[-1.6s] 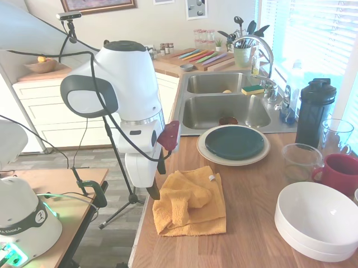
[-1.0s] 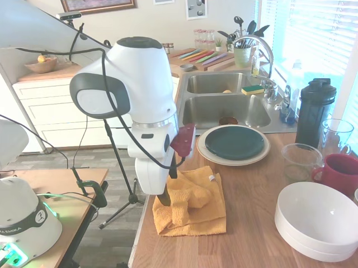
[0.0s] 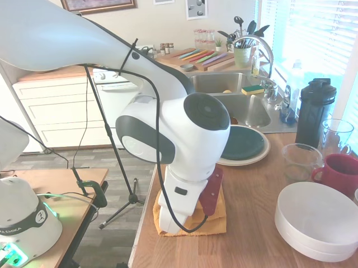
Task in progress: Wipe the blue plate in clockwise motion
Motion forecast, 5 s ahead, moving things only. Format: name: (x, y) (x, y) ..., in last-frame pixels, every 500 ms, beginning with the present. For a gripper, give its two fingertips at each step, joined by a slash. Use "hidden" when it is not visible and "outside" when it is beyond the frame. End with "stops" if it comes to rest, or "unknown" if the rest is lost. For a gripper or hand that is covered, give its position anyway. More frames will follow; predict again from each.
orange towel: (190, 203) (191, 202) (191, 201) (192, 200) (192, 200) (195, 191) (205, 150) (216, 113) (229, 100) (233, 105) (241, 125)
gripper: (171, 219)/(181, 191) (175, 217)/(183, 189) (177, 215)/(183, 188) (179, 208)/(182, 195) (180, 203)/(181, 198) (184, 180)/(184, 180) (196, 126)/(196, 126) (222, 86)/(222, 86) (232, 74)/(232, 74) (237, 78)/(237, 78) (254, 110)/(254, 110)

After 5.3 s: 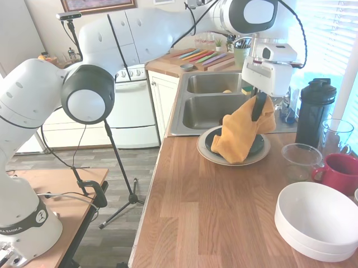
orange towel: (242, 131) (240, 139) (232, 142) (221, 138) (210, 133) (218, 134) (228, 138) (218, 140) (208, 136) (211, 129) (217, 130)
dark blue plate: (234, 142) (234, 142) (234, 142) (229, 142) (225, 142) stops
large cream plate: (233, 145) (233, 145) (233, 145) (228, 145) (224, 146) stops
gripper: (254, 117)/(254, 117) (250, 133)/(250, 133) (236, 140)/(236, 140) (210, 136)/(210, 136) (209, 130)/(209, 130) (228, 131)/(228, 131) (245, 142)/(245, 142) (218, 143)/(218, 143) (196, 139)/(196, 139) (205, 130)/(205, 130) (230, 133)/(230, 133)

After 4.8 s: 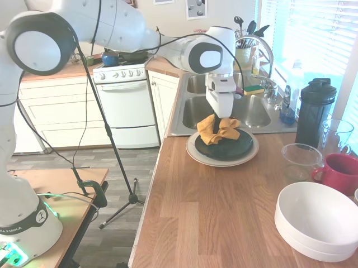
orange towel: (216, 130) (217, 131) (218, 132) (220, 127) (224, 119) (218, 141) (210, 169) (216, 153) (271, 121) (252, 181) (221, 198)
gripper: (220, 131)/(220, 131) (238, 136)/(238, 136) (224, 136)/(224, 136) (213, 111)/(213, 111) (223, 96)/(223, 96) (235, 107)/(235, 107) (213, 143)/(213, 143) (217, 134)/(217, 134) (270, 95)/(270, 95) (264, 182)/(264, 182) (221, 195)/(221, 195)

